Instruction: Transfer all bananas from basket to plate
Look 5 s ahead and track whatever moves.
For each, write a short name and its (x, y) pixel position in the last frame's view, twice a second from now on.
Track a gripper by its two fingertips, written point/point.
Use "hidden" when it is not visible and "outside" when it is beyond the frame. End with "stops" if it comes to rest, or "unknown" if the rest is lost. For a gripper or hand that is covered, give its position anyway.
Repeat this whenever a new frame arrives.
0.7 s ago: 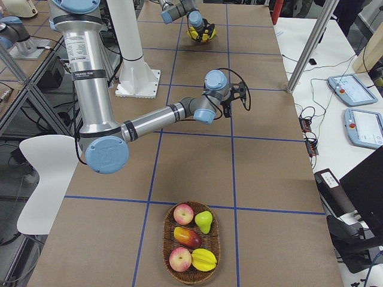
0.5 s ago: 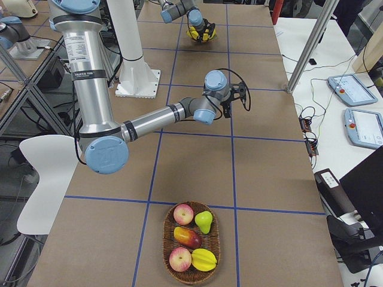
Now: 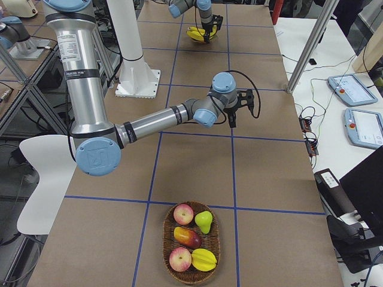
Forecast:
robot's left gripper: (211, 32)/(207, 43) (219, 23)/(217, 31) (225, 10)/(222, 16) (226, 5)/(225, 10) (218, 2)/(217, 6) outside/(211, 4) outside/(211, 2) outside/(212, 2) outside/(213, 1) stops
robot's right gripper: (232, 108)/(234, 124) (235, 126)/(239, 142) (230, 143)/(235, 160) (222, 146)/(227, 164) (217, 148)/(221, 166) (213, 151)/(216, 169) (212, 148)/(215, 167) (211, 151)/(214, 170) stops

